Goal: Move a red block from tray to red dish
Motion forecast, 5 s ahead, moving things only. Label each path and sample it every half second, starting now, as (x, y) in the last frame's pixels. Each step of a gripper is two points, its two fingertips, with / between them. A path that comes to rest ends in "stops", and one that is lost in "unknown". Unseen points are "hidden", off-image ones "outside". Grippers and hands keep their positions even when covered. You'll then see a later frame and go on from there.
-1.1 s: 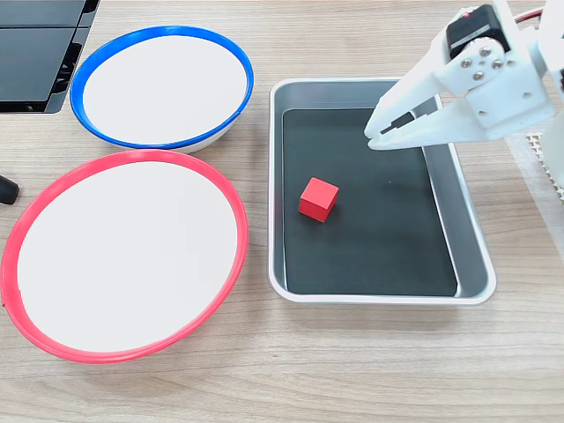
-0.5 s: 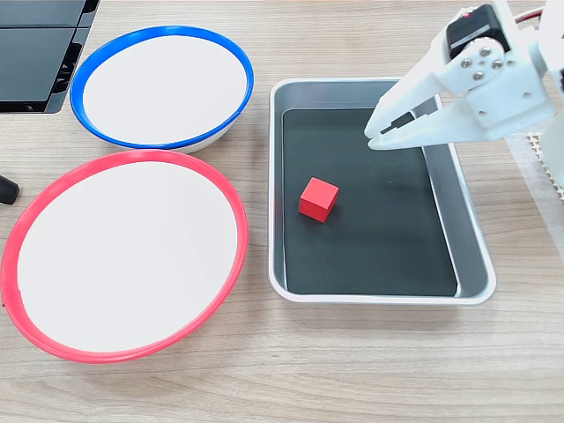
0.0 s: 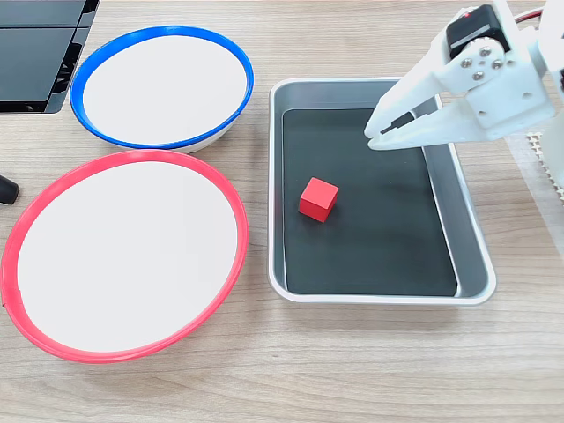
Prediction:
red block: (318, 199) (318, 199) (318, 199) (318, 199) (318, 199) (320, 192) (262, 177) (189, 161) (148, 194) (128, 259) (124, 272)
gripper: (377, 87)/(377, 87) (375, 64)/(375, 65) outside (324, 127)/(327, 108) (317, 174)/(324, 142) (316, 203)/(322, 182) (336, 174)/(340, 163) (172, 94)/(188, 92) (107, 211)/(121, 204) outside/(65, 128) outside

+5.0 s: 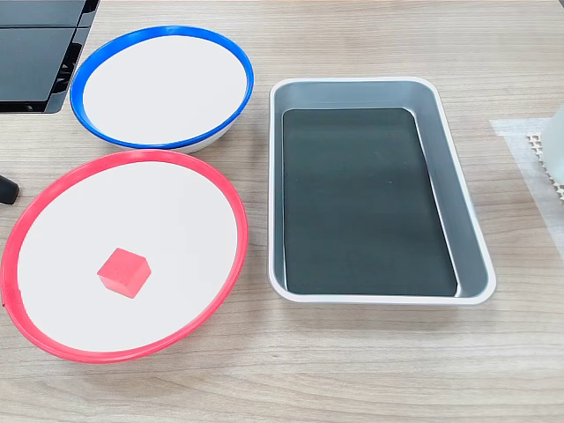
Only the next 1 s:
gripper: outside (359, 66)/(359, 66) (378, 88)/(378, 88)

